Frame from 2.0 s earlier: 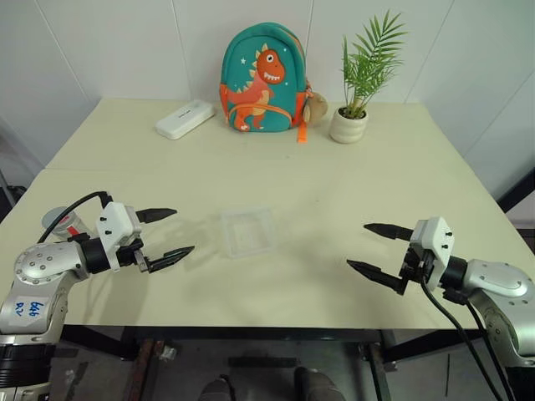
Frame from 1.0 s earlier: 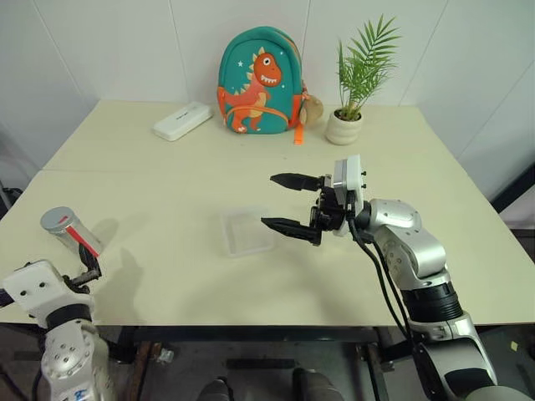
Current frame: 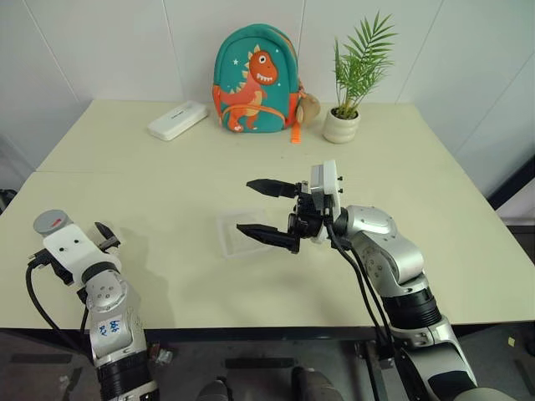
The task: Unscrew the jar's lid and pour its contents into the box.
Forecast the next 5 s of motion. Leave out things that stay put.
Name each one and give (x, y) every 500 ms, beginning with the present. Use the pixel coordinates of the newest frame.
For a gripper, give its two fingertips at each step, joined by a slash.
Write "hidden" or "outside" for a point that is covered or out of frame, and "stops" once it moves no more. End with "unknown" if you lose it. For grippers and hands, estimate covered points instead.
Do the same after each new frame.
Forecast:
silver jar with red stripe: (69, 236) (69, 236) (100, 224) (174, 200) (231, 193) (245, 194) (253, 197) (253, 205) (247, 212) (241, 209) (248, 209)
grey lid with red mark: (53, 221) (53, 221) (86, 208) (167, 180) (229, 172) (244, 173) (252, 175) (252, 182) (244, 186) (237, 184) (247, 185)
left gripper: (48, 240)/(95, 222) (51, 234)/(83, 220) (86, 218)/(109, 213) (171, 188)/(189, 197) (236, 178)/(249, 196) (252, 183)/(262, 200) (262, 184)/(272, 203) (265, 190)/(273, 213) (262, 196)/(267, 222) (255, 195)/(261, 219) (260, 194)/(267, 218)
right gripper: (246, 184)/(236, 226) (250, 185)/(239, 226) (255, 178)/(242, 217) (260, 160)/(244, 197) (257, 148)/(237, 183) (249, 149)/(228, 182) (247, 155)/(235, 180) (249, 154)/(245, 186) (258, 141)/(257, 184) (252, 147)/(240, 188) (232, 155)/(217, 194)

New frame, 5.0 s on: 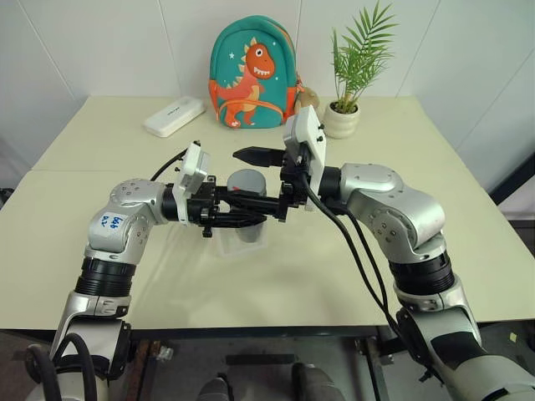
silver jar with red stripe: (248, 209) (247, 206) (244, 211) (244, 212) (245, 210) (246, 209) (242, 211) (243, 211) (240, 212) (236, 212) (231, 208)
grey lid with red mark: (247, 185) (246, 182) (243, 188) (242, 190) (244, 187) (245, 185) (241, 189) (242, 189) (278, 181) (314, 173) (356, 180)
left gripper: (260, 194)/(267, 218) (259, 191)/(266, 215) (257, 195)/(263, 220) (256, 197)/(262, 221) (258, 195)/(264, 219) (258, 194)/(265, 217) (256, 196)/(262, 219) (256, 196)/(262, 219) (252, 197)/(259, 219) (249, 198)/(256, 219) (243, 194)/(251, 215)
right gripper: (232, 155)/(217, 194) (240, 150)/(227, 191) (245, 152)/(233, 191) (242, 155)/(228, 194) (249, 160)/(237, 197) (257, 164)/(245, 200) (266, 167)/(256, 202) (250, 165)/(242, 201) (283, 161)/(272, 191) (316, 158)/(302, 180) (355, 169)/(339, 183)

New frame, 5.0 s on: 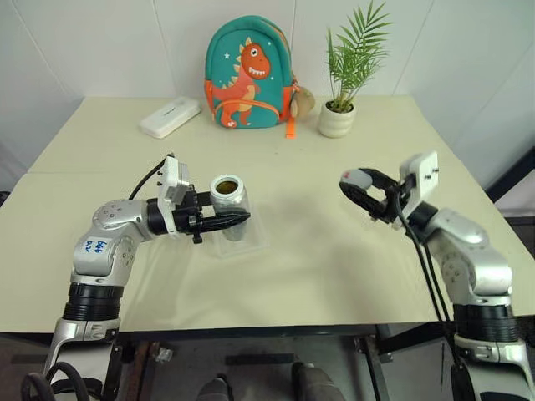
silver jar with red stripe: (231, 208) (234, 203) (226, 185) (217, 167) (222, 155) (225, 172) (201, 160) (123, 170) (114, 197) stops
grey lid with red mark: (356, 180) (351, 228) stops
left gripper: (243, 194)/(251, 215) (246, 190)/(254, 209) (236, 179)/(245, 186) (225, 168)/(236, 163) (231, 161)/(242, 148) (234, 178)/(244, 170) (203, 164)/(215, 148) (108, 165)/(136, 167) (99, 192)/(128, 192) (98, 202)/(129, 213) (97, 212)/(130, 234)
right gripper: (355, 169)/(339, 183) (361, 211)/(339, 221) (348, 201)/(327, 219) (335, 191)/(314, 217) (323, 182)/(302, 213) (324, 185)/(303, 214) (324, 185)/(303, 215) (320, 182)/(303, 220) (315, 183)/(301, 224) (317, 190)/(305, 230) (319, 197)/(309, 236)

